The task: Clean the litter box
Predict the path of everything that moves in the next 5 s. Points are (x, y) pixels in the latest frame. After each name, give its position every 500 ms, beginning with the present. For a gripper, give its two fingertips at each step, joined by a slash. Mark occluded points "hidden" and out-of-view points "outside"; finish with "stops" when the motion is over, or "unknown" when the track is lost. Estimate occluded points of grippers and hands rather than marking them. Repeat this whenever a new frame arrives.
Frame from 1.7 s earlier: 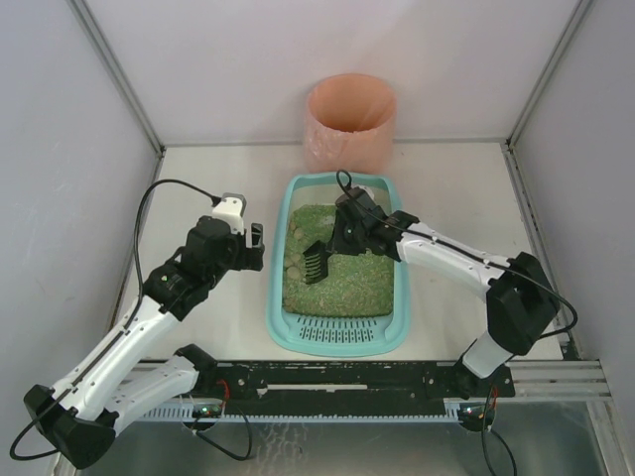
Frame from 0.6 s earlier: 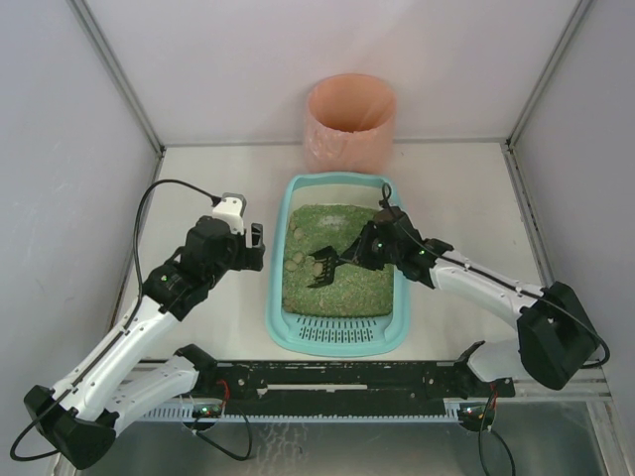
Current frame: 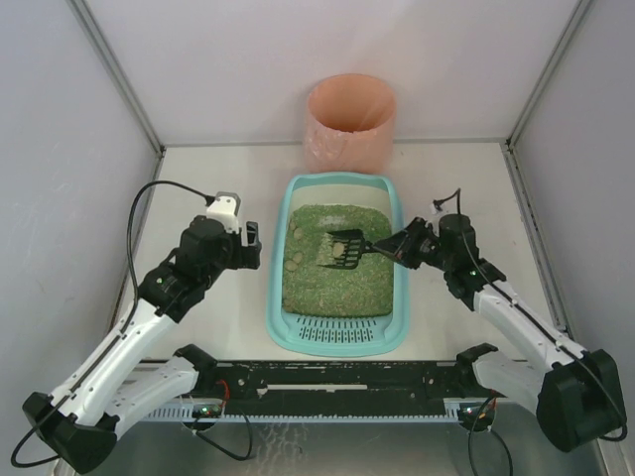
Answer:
black slotted litter scoop: (354, 249) (353, 250) (360, 246) (366, 245) (363, 246) (358, 252) (365, 224) (380, 138) (377, 96) (370, 85) (364, 129)
beige litter clump: (337, 249) (334, 247) (341, 242) (347, 242) (348, 239) (347, 241) (353, 211) (370, 123) hidden hidden hidden
robot's left gripper: (228, 240)/(260, 244) (223, 239)/(256, 242) (224, 225)/(261, 223) (205, 174)/(234, 156) (210, 169)/(236, 147) (224, 166)/(247, 144) (203, 213)/(232, 195) (199, 251)/(235, 243) stops
robot's right gripper: (375, 245)/(376, 246) (384, 247)/(384, 248) (387, 245)/(387, 246) (389, 249)/(390, 250) (388, 246)/(388, 248) (391, 248)/(392, 250) (394, 235)/(394, 237) (406, 145)/(407, 146) (394, 85)/(396, 86) (375, 88)/(378, 87) (383, 125)/(385, 124)

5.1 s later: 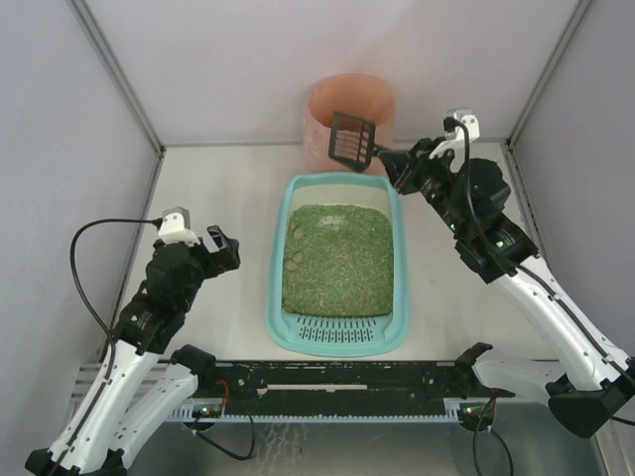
black slotted litter scoop: (362, 145) (348, 221) (334, 249) (320, 246) (317, 248) (325, 244) (342, 241) (354, 247) (354, 252) (350, 250) (355, 241)
beige litter clump: (298, 258) (298, 258) (298, 258) (295, 257) (294, 255) (302, 250) (319, 246) (338, 255) (337, 259) (333, 252) (333, 241)
robot's left gripper: (201, 250)/(236, 241) (172, 206)/(200, 185) (161, 205)/(186, 180) (152, 206)/(175, 181) (144, 206)/(166, 181) (148, 239)/(178, 217) (151, 244)/(184, 223) (155, 176)/(184, 152) (177, 161)/(198, 138) (181, 173)/(202, 152) (166, 230)/(201, 213)
robot's right gripper: (381, 153)/(383, 152) (353, 231)/(356, 231) (342, 239)/(344, 240) (328, 236)/(330, 236) (328, 239)/(330, 239) (342, 239)/(343, 240) (361, 234)/(362, 235) (385, 250)/(385, 251) (383, 253)/(383, 255) (376, 252)/(376, 253) (378, 244)/(378, 246)

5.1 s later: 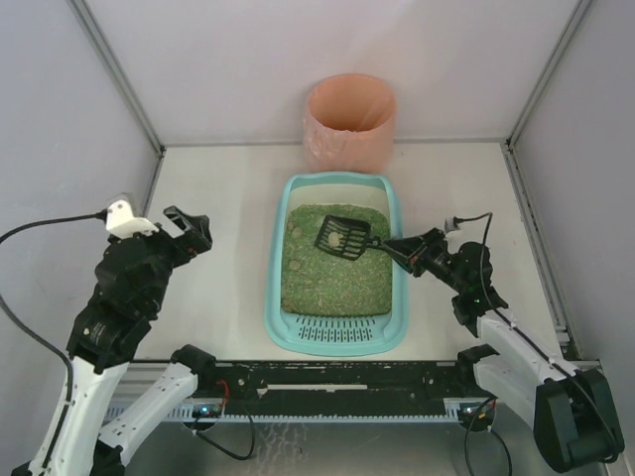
black slotted litter scoop: (355, 240) (359, 229) (364, 218) (381, 155) (390, 98) (370, 92) (376, 86) (361, 163) (346, 211) (332, 216) (315, 225)
beige litter clump: (333, 239) (344, 224) (348, 217) (365, 155) (373, 105) hidden hidden hidden hidden hidden hidden
robot's left gripper: (169, 233)/(205, 217) (191, 244)/(227, 232) (181, 245)/(217, 231) (197, 254)/(232, 243) (201, 255)/(236, 248) (202, 255)/(237, 248) (209, 255)/(243, 249) (224, 249)/(257, 249) (236, 245)/(266, 246) (250, 246)/(275, 248) (259, 250)/(281, 254)
robot's right gripper: (383, 242)/(383, 244) (388, 233)/(388, 235) (386, 224)/(387, 225) (404, 161)/(405, 163) (409, 95)/(411, 97) (374, 92)/(376, 91) (382, 98)/(384, 96) (375, 164)/(377, 163) (356, 207)/(358, 208) (340, 206)/(342, 207) (321, 217)/(323, 218)

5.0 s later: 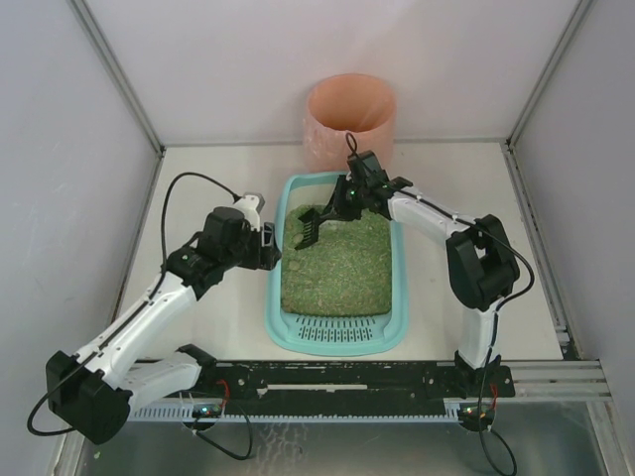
black slotted litter scoop: (315, 225) (310, 236) (321, 234) (345, 237) (356, 235) (353, 241) (356, 237) (356, 235) (356, 214) (377, 124) (379, 95)
beige litter clump: (296, 238) (292, 249) (301, 245) (323, 243) (329, 241) (342, 237) (342, 230) (342, 224) (341, 205) (365, 115) (364, 103)
robot's left gripper: (259, 250)/(281, 254) (253, 248)/(276, 252) (229, 236)/(258, 238) (223, 241)/(252, 242) (221, 240)/(250, 241) (220, 240)/(250, 241) (221, 241)/(251, 242) (220, 242)/(250, 243) (214, 243)/(244, 242) stops
robot's right gripper: (321, 217)/(323, 218) (319, 230)/(320, 230) (334, 227)/(336, 228) (367, 236)/(368, 237) (381, 237)/(382, 238) (380, 241)/(381, 243) (382, 239)/(382, 240) (380, 237)/(380, 238) (381, 219)/(381, 220) (397, 132)/(399, 133) (390, 96)/(392, 96)

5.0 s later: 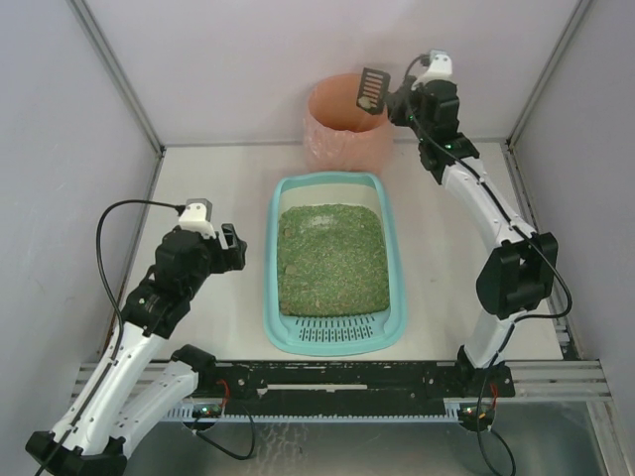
black slotted litter scoop: (379, 93) (364, 126) (355, 183) (347, 245) (342, 264) (322, 267) (315, 271) (323, 267) (339, 251) (348, 243) (352, 241)
robot's left gripper: (215, 244)/(245, 243) (217, 245)/(247, 244) (207, 238)/(242, 234) (154, 197)/(185, 180) (145, 197)/(173, 179) (136, 201)/(164, 183) (161, 231)/(194, 214) (177, 242)/(212, 230) (199, 248)/(235, 241) (207, 241)/(242, 238) (199, 242)/(234, 238)
robot's right gripper: (387, 96)/(390, 96) (379, 102)/(381, 101) (386, 129)/(389, 128) (359, 240)/(362, 240) (351, 257)/(353, 257) (330, 259)/(332, 259) (317, 265)/(318, 266) (338, 263)/(339, 264) (368, 252)/(369, 254) (374, 246)/(374, 247) (376, 248)/(376, 249)

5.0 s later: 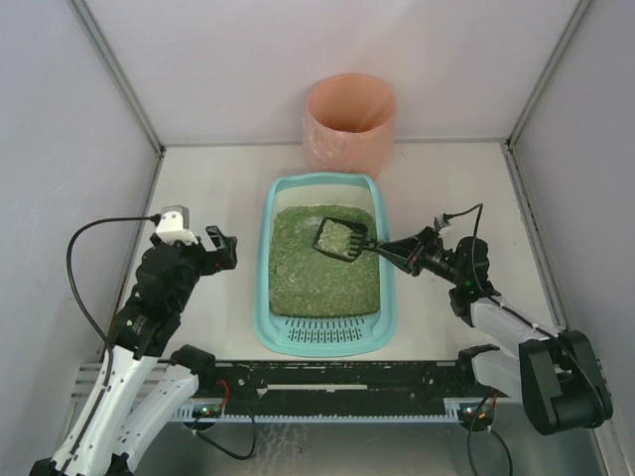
black slotted litter scoop: (352, 241) (352, 240) (350, 242) (347, 243) (330, 244) (317, 255) (306, 263) (305, 265) (312, 255) (314, 250) (337, 241)
beige litter clump: (281, 270) (281, 270) (281, 270) (281, 270) (281, 270) (280, 270) (276, 270) (275, 270) (280, 257) (285, 252) (305, 239)
robot's right gripper: (376, 248)/(376, 249) (375, 247)/(375, 248) (374, 247)/(374, 249) (368, 245)/(369, 246) (342, 240)/(344, 240) (324, 251)/(326, 251) (311, 265)/(312, 265) (316, 270)/(318, 270) (324, 264)/(326, 265) (330, 255)/(332, 256) (354, 250)/(355, 251)

